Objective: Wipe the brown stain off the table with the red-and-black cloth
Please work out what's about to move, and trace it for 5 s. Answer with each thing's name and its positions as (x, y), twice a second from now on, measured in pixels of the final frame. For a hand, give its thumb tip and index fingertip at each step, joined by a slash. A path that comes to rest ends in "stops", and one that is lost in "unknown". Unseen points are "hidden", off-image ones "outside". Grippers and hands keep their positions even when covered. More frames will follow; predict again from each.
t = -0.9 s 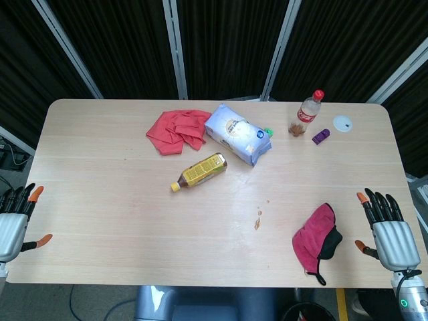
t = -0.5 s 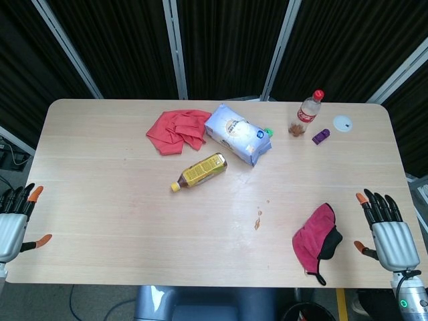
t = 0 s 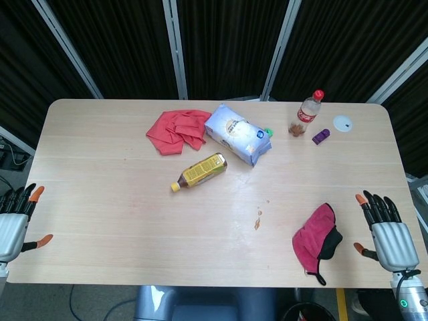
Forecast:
red-and-black cloth: (317, 239) (317, 239) (317, 239) (317, 239) (319, 236) (323, 231) (300, 228) (256, 228) (250, 224) (287, 209) (298, 203)
right robot hand: (354, 244)/(356, 195) (328, 252)/(329, 203) (313, 252)/(316, 206) (305, 254)/(308, 209) (311, 250)/(316, 210) (321, 240)/(323, 222) (297, 233)/(297, 220) (252, 235)/(250, 221) (251, 225)/(249, 213) (295, 205)/(293, 194) (302, 202)/(301, 191)

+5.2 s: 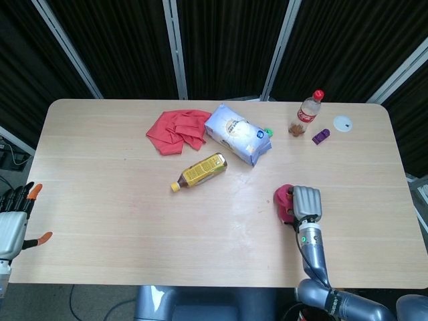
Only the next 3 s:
red-and-black cloth: (292, 205) (265, 211) (263, 205) (294, 199) (306, 197) stops
right robot hand: (290, 209)/(288, 196) (252, 217)/(251, 203) (268, 213)/(267, 202) (311, 203)/(311, 191) (325, 198)/(328, 180) (334, 207)/(339, 166) (352, 241)/(356, 191)

